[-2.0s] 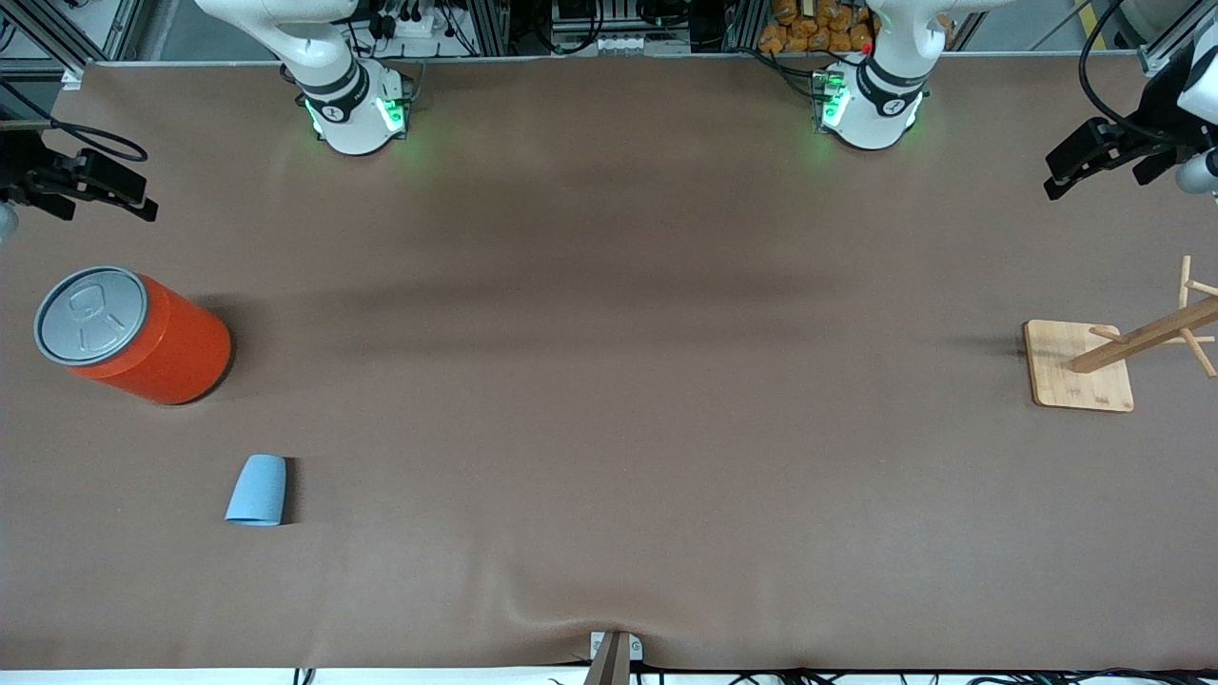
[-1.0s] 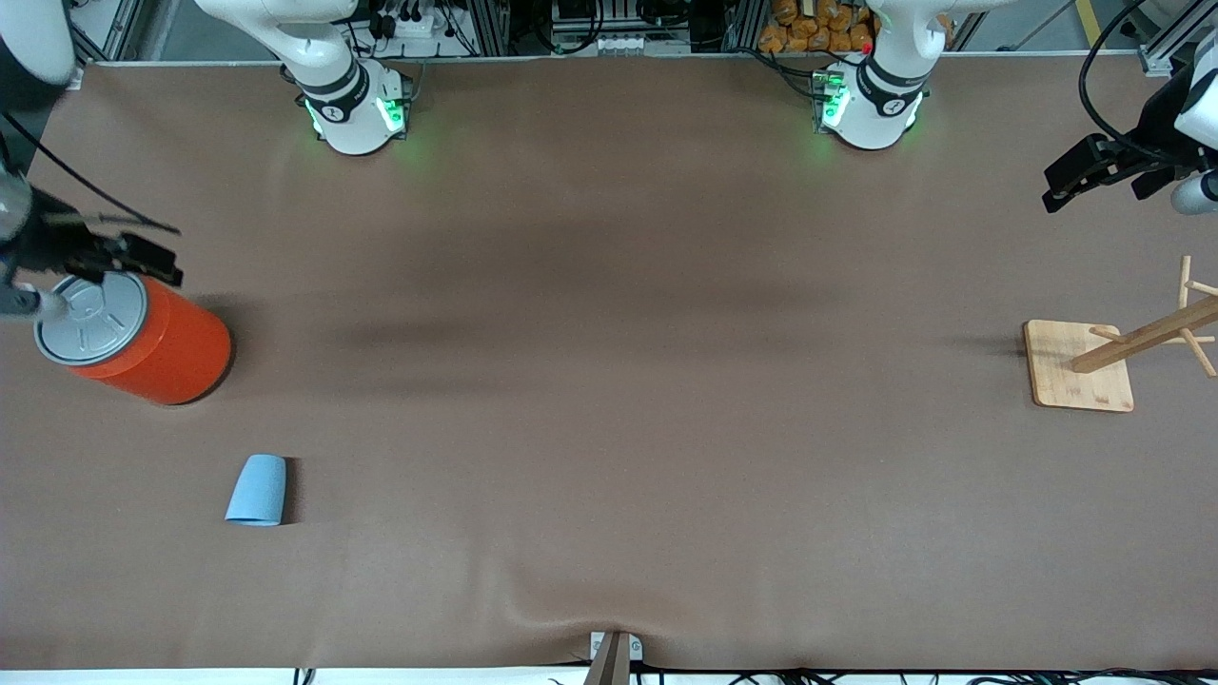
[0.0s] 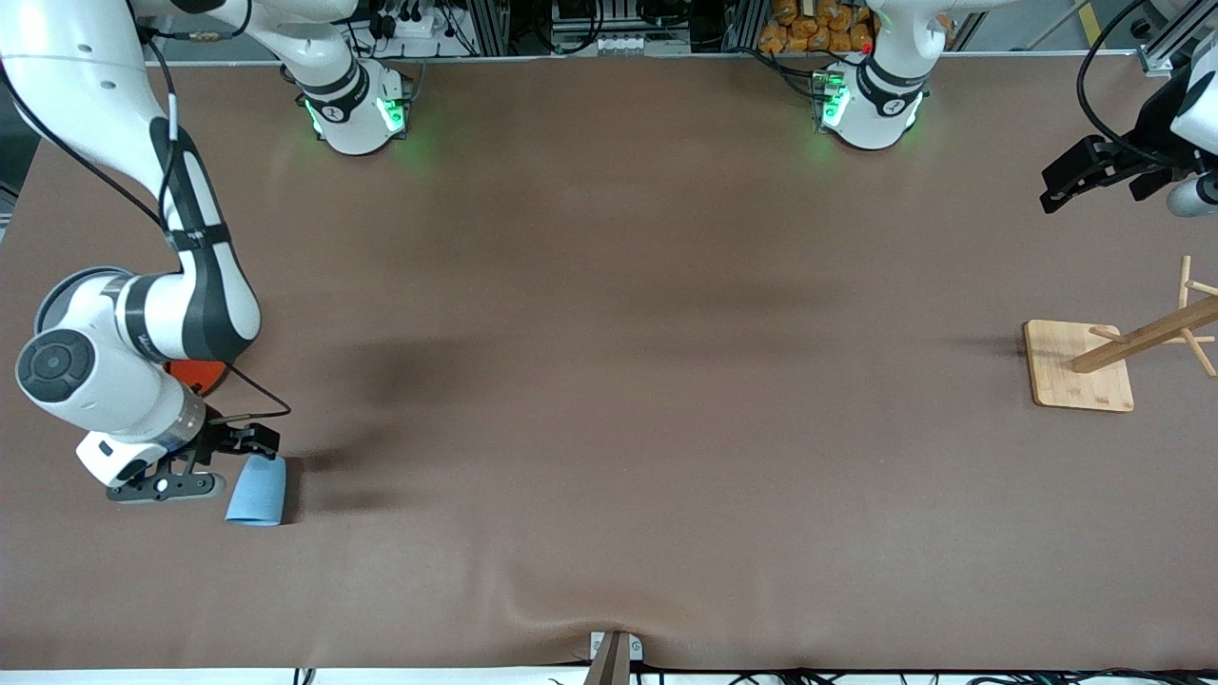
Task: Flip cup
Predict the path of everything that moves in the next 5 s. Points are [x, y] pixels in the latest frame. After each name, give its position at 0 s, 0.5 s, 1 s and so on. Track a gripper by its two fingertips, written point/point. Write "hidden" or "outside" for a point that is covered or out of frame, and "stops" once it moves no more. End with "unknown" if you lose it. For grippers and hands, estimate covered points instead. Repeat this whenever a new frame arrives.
light blue cup: [257, 491] [257, 491] [257, 491] [257, 491] [257, 491] [254, 501] [278, 502] [341, 485] [483, 428] [552, 382] [604, 356]
robot's left gripper: [1047, 207]/[1129, 195] [1046, 209]/[1127, 196] [1048, 208]/[1130, 196] [1053, 206]/[1134, 193] [1054, 206]/[1135, 193] [1054, 206]/[1135, 193] [1050, 207]/[1131, 194] [1001, 234]/[1075, 227] [916, 299]/[982, 297] [892, 324]/[950, 320] [903, 329]/[958, 323]
robot's right gripper: [210, 460]/[270, 456] [218, 485]/[275, 480] [228, 489]/[283, 485] [235, 490]/[288, 486] [236, 492]/[289, 488] [234, 503]/[278, 499] [215, 513]/[263, 503] [319, 500]/[363, 470] [454, 441]/[479, 399] [537, 399]/[542, 355] [612, 372]/[610, 333]

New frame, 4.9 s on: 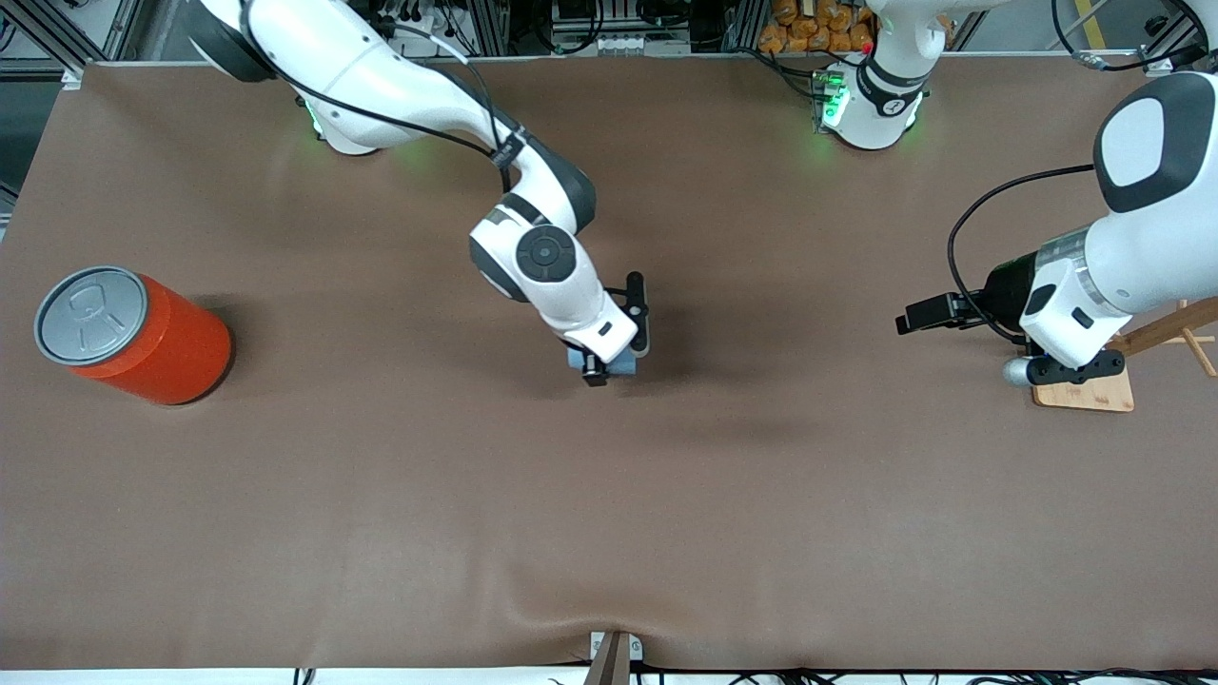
robot's left gripper: [900, 327]/[956, 322] [903, 331]/[956, 324] [880, 345]/[928, 337] [806, 368]/[841, 364] [733, 355]/[759, 356] [694, 346]/[713, 349] [663, 346]/[676, 353] [639, 343]/[648, 348] [630, 339]/[640, 343] [614, 338]/[617, 340] [614, 351]/[616, 351]
robot's right gripper: [601, 376]/[599, 336] [618, 378]/[614, 331] [634, 360]/[633, 311] [552, 378]/[571, 325] [399, 436]/[441, 386] [259, 432]/[321, 395] [129, 349]/[203, 325] [90, 301]/[164, 291] [33, 244]/[110, 239] [0, 223]/[81, 222] [0, 242]/[83, 239]

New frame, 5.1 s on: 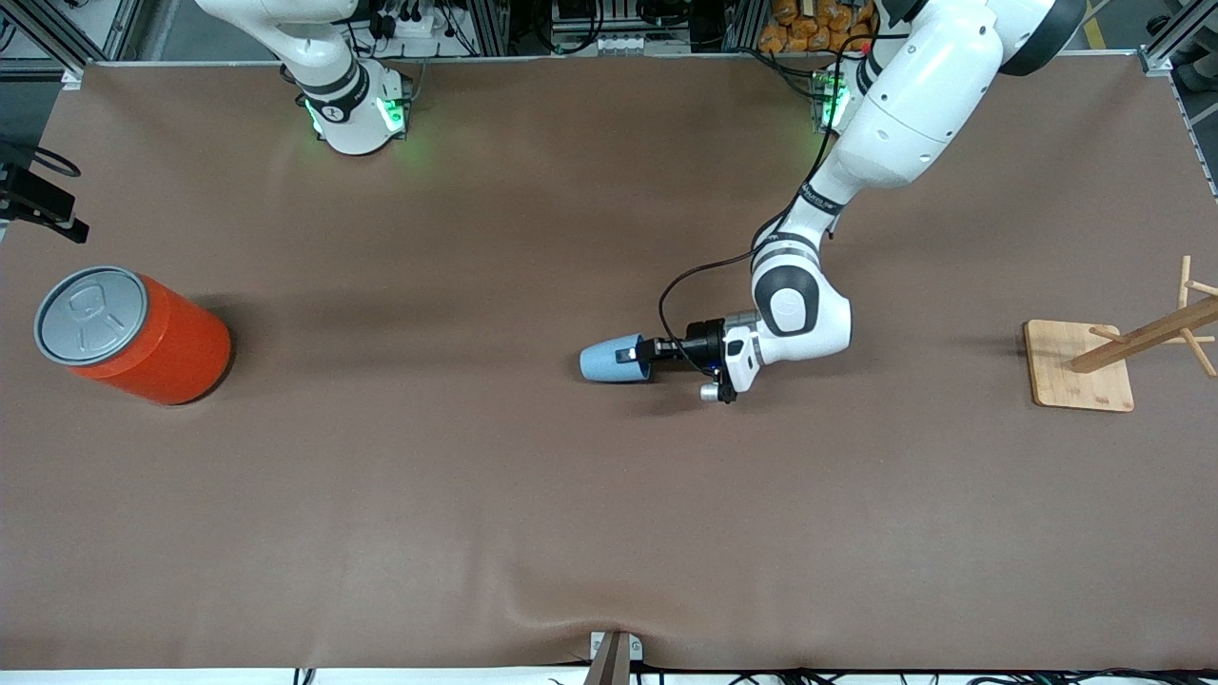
light blue cup: [615, 360] [639, 373] [726, 375] [833, 383] [925, 379] stops
robot's left gripper: [615, 357]/[616, 358] [636, 376]/[637, 376] [718, 379]/[720, 378] [821, 388]/[824, 387] [914, 380]/[917, 380] [916, 379]/[919, 378] [917, 381]/[921, 380] [908, 388]/[911, 387] [885, 400]/[908, 392] [935, 387]/[994, 365] [1019, 328]/[1095, 307]
robot's right gripper: [1, 243]/[84, 240] [13, 246]/[96, 241] [17, 247]/[100, 241] [35, 251]/[117, 244] [45, 257]/[126, 250] [2, 250]/[83, 248] stops

